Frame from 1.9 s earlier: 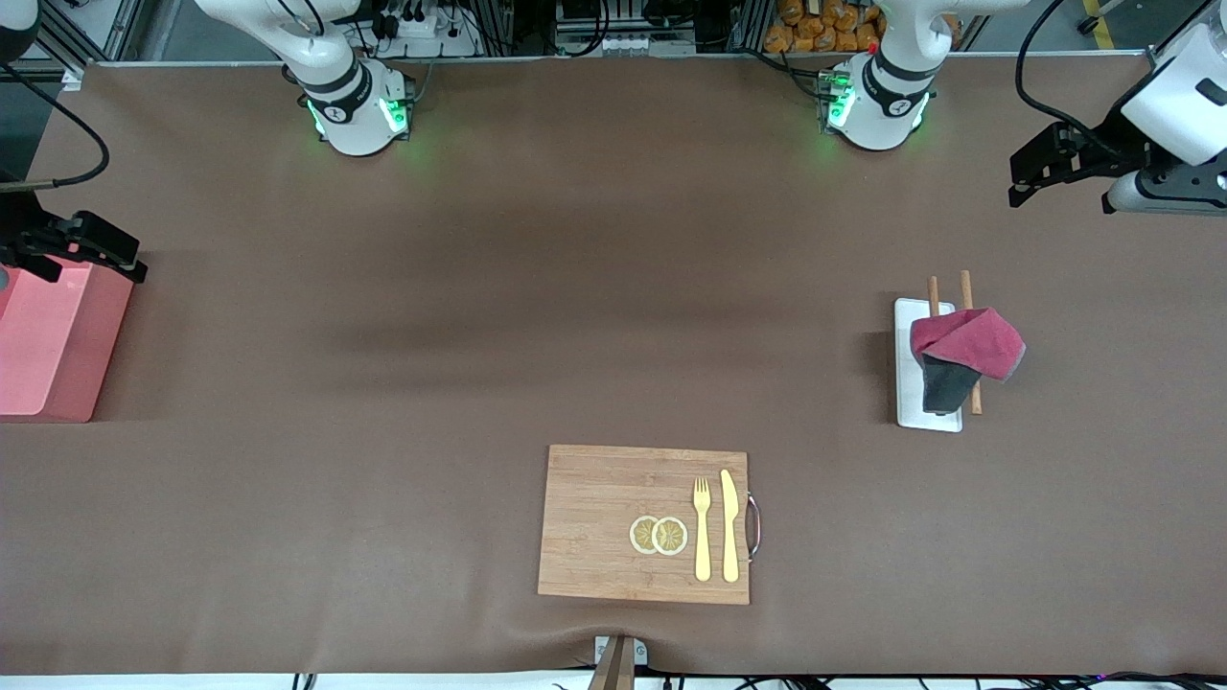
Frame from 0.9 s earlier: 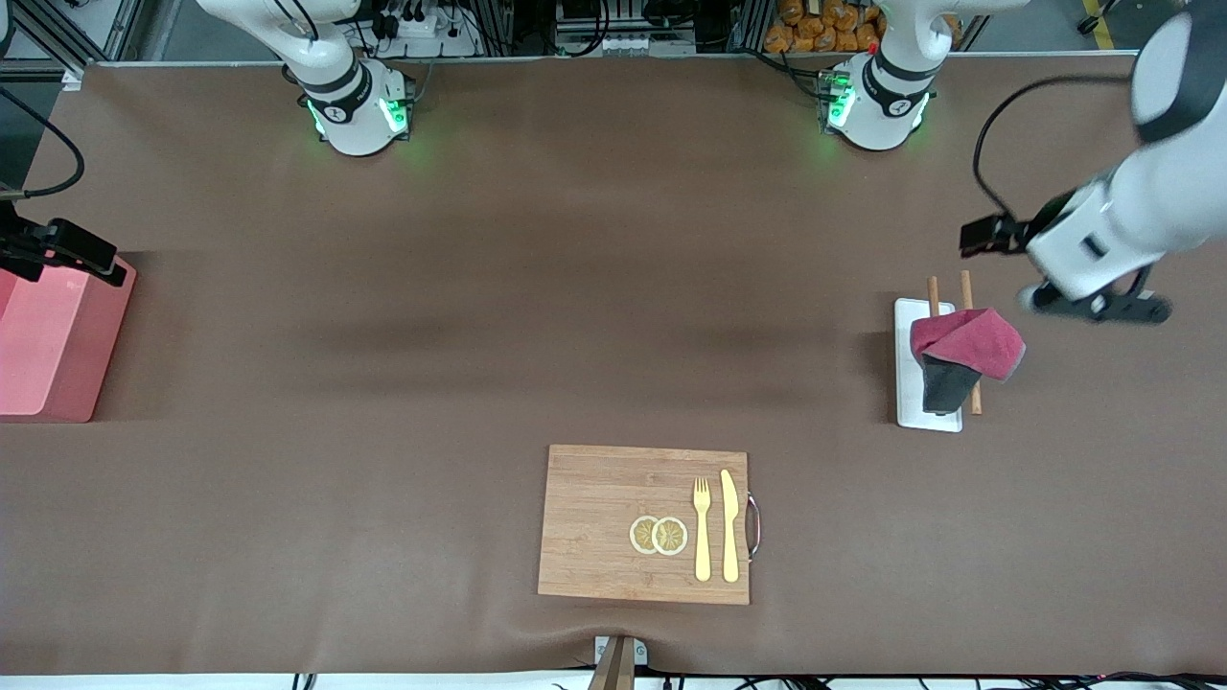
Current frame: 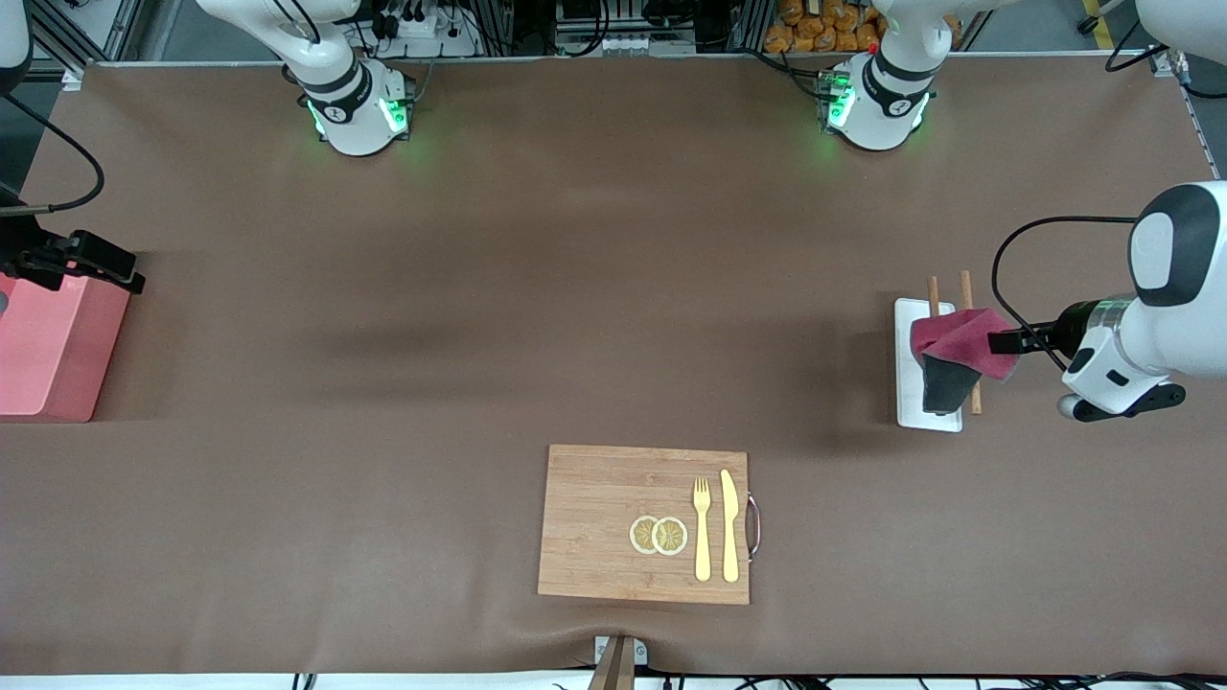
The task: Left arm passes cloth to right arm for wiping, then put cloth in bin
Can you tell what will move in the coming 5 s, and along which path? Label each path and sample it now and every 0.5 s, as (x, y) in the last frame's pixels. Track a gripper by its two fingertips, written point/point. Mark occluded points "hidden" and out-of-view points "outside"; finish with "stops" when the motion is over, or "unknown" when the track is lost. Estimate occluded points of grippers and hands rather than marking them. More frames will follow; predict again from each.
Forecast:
pink and grey cloth: (964, 355) (964, 355) (963, 355) (963, 355) (973, 358) (954, 356) (843, 325) (727, 296) (634, 277) (542, 258) (517, 252)
robot's left gripper: (993, 340)/(1054, 328) (996, 338)/(1054, 325) (972, 348)/(1026, 348) (982, 352)/(1003, 352) (1010, 362)/(1010, 362) (1026, 344)/(1027, 344) (880, 310)/(881, 310) (680, 249)/(681, 249) (539, 217)/(540, 217) (492, 208)/(493, 208) (480, 212)/(481, 213)
robot's right gripper: (63, 283)/(138, 286) (67, 285)/(143, 287) (69, 286)/(145, 288) (70, 286)/(145, 288) (70, 286)/(145, 288) (83, 285)/(157, 286) (172, 260)/(234, 276) (284, 234)/(324, 276) (355, 231)/(387, 283) (423, 226)/(453, 277) (491, 220)/(521, 267)

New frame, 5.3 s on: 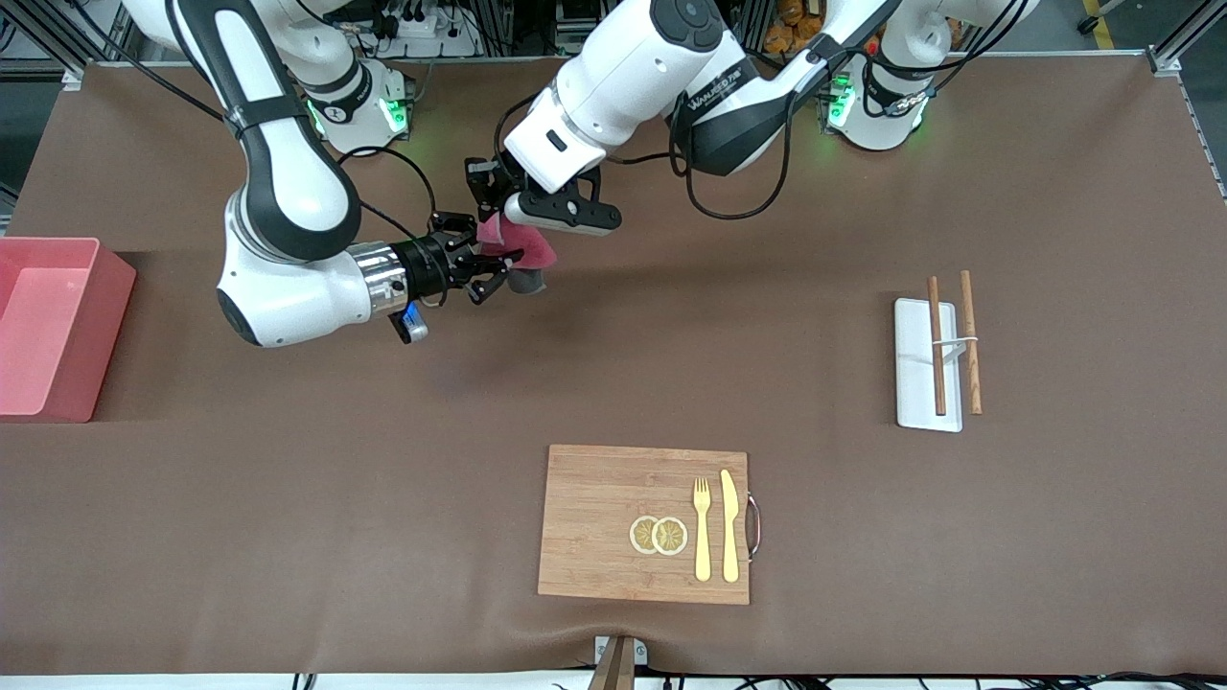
pink and grey cloth: (516, 251) (510, 264) (511, 276) (508, 296) (453, 329) (352, 357) (239, 353) (168, 341) (281, 349) (309, 344) (333, 339)
robot's left gripper: (481, 214)/(482, 214) (489, 228)/(490, 228) (525, 288)/(569, 283) (724, 379)/(776, 348) (856, 399)/(911, 365) (914, 368)/(978, 343) (986, 329)/(1057, 314) (1029, 277)/(1105, 280) (1018, 244)/(1097, 251) (1031, 237)/(1117, 244) (1042, 240)/(1127, 245)
robot's right gripper: (508, 228)/(523, 251) (506, 247)/(508, 249) (500, 270)/(502, 272) (505, 300)/(507, 302) (446, 332)/(448, 333) (338, 358)/(340, 359) (223, 357)/(225, 357) (147, 349)/(149, 349) (270, 353)/(273, 353) (406, 334)/(408, 335) (386, 340)/(388, 341)

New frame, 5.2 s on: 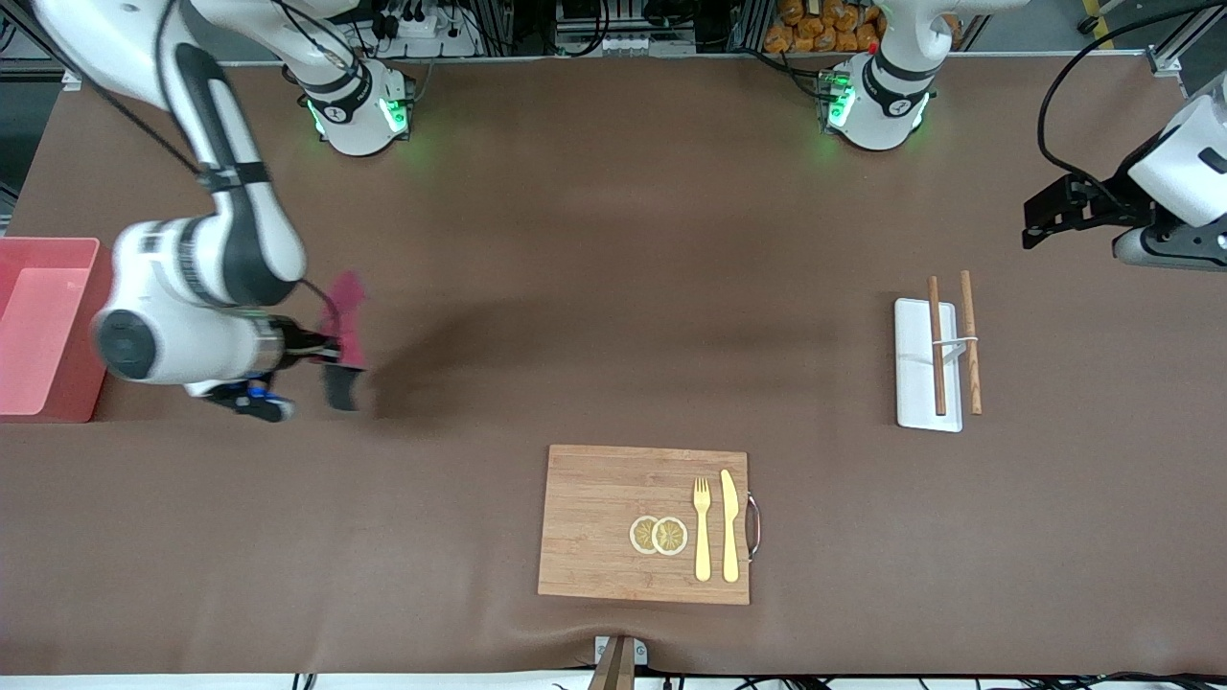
pink and grey cloth: (341, 337) (159, 314) (5, 326) (15, 327) (27, 327) stops
robot's right gripper: (331, 341)/(333, 342) (151, 323)/(154, 323) outside outside outside outside outside/(27, 372) (75, 373)/(146, 359) (106, 293)/(170, 289) (108, 220)/(174, 221) (85, 228)/(159, 232)

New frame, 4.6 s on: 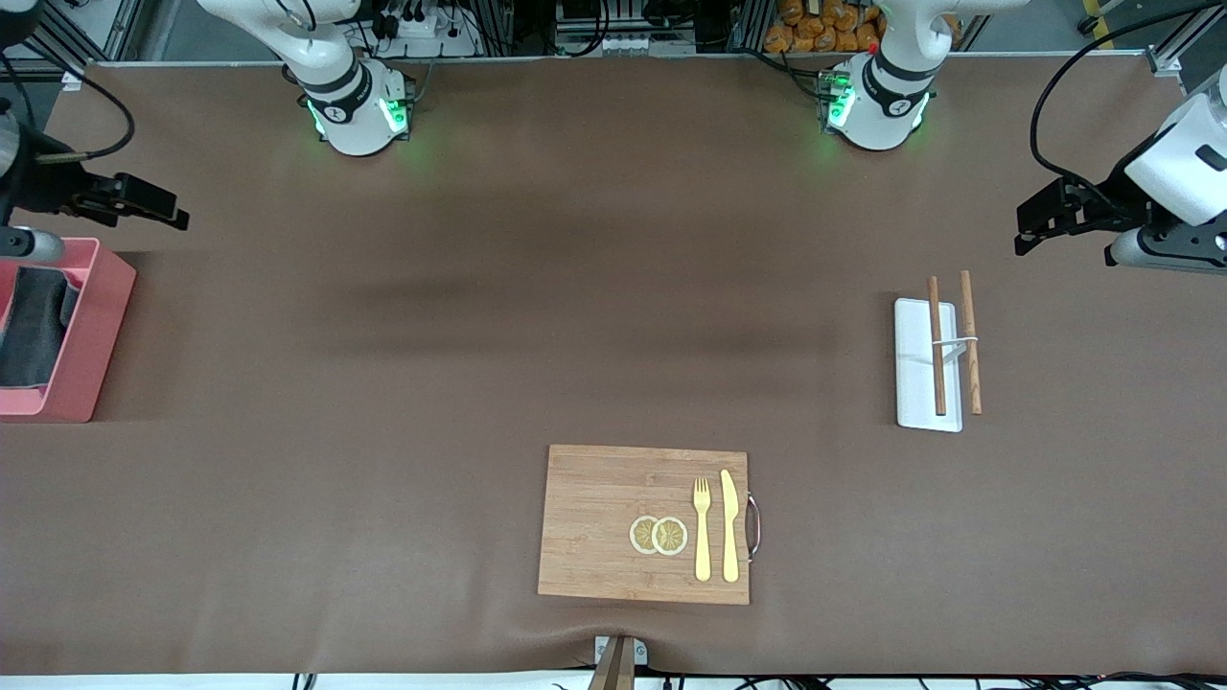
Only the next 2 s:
robot's right gripper: (119, 220)/(185, 223) (70, 231)/(146, 235) (61, 266)/(139, 269) (52, 286)/(131, 289) (53, 286)/(132, 289)

